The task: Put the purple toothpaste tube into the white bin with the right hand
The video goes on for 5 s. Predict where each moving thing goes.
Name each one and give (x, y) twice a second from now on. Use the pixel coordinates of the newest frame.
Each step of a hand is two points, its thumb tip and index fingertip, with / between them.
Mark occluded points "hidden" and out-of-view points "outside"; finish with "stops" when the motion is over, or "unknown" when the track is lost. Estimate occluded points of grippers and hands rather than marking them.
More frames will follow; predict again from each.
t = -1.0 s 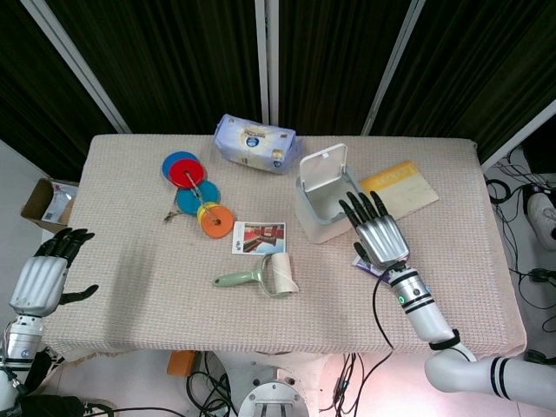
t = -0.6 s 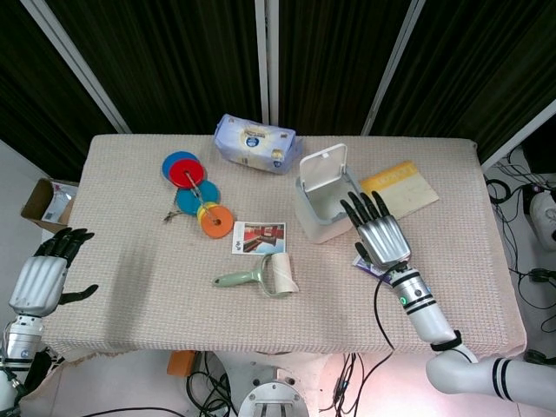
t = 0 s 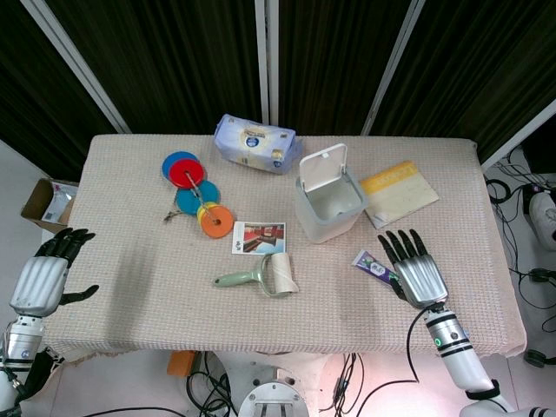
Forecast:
purple toothpaste tube: (380, 272) (380, 272) (380, 272) (378, 277) (392, 258) (388, 213) (356, 188) (338, 177) (328, 179) (330, 201) (335, 207)
right robot hand: (391, 279)/(379, 235) (398, 292)/(394, 248) (390, 291)/(387, 266) (390, 287)/(388, 270) (403, 270)/(402, 255) (400, 228)/(400, 211) (366, 202)/(367, 185) (347, 190)/(347, 173) (337, 187)/(336, 168) (337, 193)/(338, 162) (349, 200)/(357, 156)

